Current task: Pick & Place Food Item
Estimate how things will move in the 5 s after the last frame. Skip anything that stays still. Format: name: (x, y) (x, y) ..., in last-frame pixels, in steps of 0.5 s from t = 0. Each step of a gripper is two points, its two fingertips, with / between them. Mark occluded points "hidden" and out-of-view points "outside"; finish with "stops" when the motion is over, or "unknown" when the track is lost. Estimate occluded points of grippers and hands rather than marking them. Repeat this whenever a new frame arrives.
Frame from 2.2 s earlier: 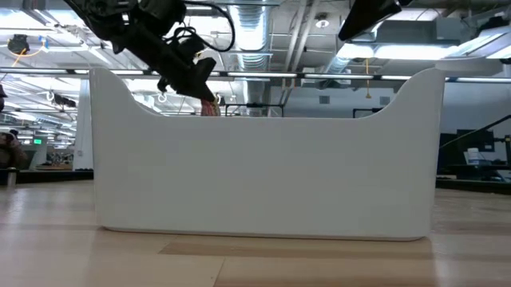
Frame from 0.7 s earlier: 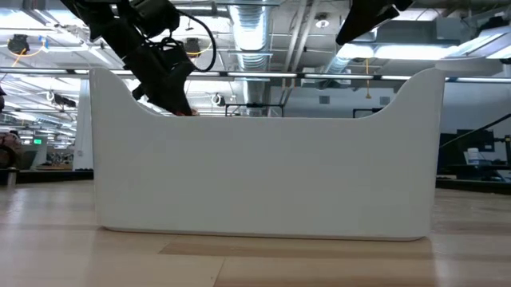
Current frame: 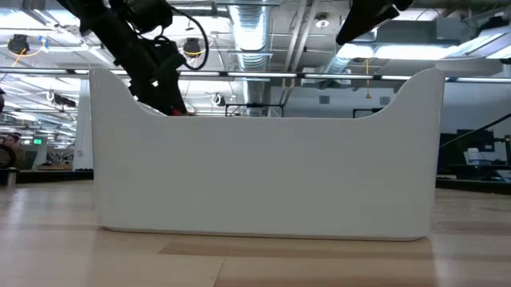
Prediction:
red snack bag: (190, 138) (189, 134) (186, 139) (182, 145) stops
robot's left gripper: (175, 114)/(184, 111) (181, 84)/(188, 79) (212, 79)/(215, 78) (196, 120)/(196, 120) (196, 124)/(196, 124) (195, 125)/(195, 125) (206, 108)/(206, 108) (205, 76)/(205, 76) (206, 65)/(206, 65) stops
robot's right gripper: (340, 43)/(340, 43) (339, 43)/(339, 43) (338, 44)/(338, 44) (338, 44)/(338, 44) (339, 46)/(339, 46) (339, 46)/(339, 46) (339, 46)/(339, 46) (336, 52)/(336, 52) (333, 53)/(333, 53) (276, 20)/(276, 20) outside

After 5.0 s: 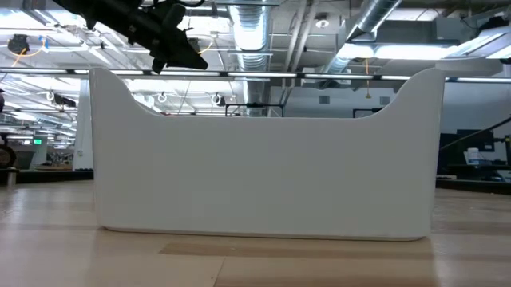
robot's left gripper: (206, 65)/(206, 65) (206, 65)/(206, 65) (206, 65)/(206, 65) (206, 65)/(206, 65) (206, 65)/(206, 65) (206, 65)/(206, 65) (205, 63)/(205, 63) (167, 11)/(167, 11) outside outside (118, 8)/(118, 8)
robot's right gripper: outside outside outside outside outside outside (407, 22)/(407, 22) (399, 49)/(399, 49) (396, 63)/(396, 63) (396, 74)/(396, 74) (396, 75)/(396, 75)

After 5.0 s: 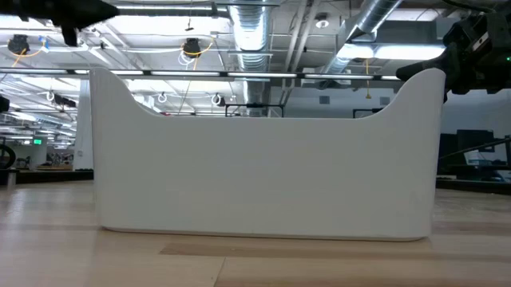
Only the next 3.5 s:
robot's left gripper: (118, 8)/(118, 8) (139, 50)/(139, 50) (142, 74)/(142, 74) stops

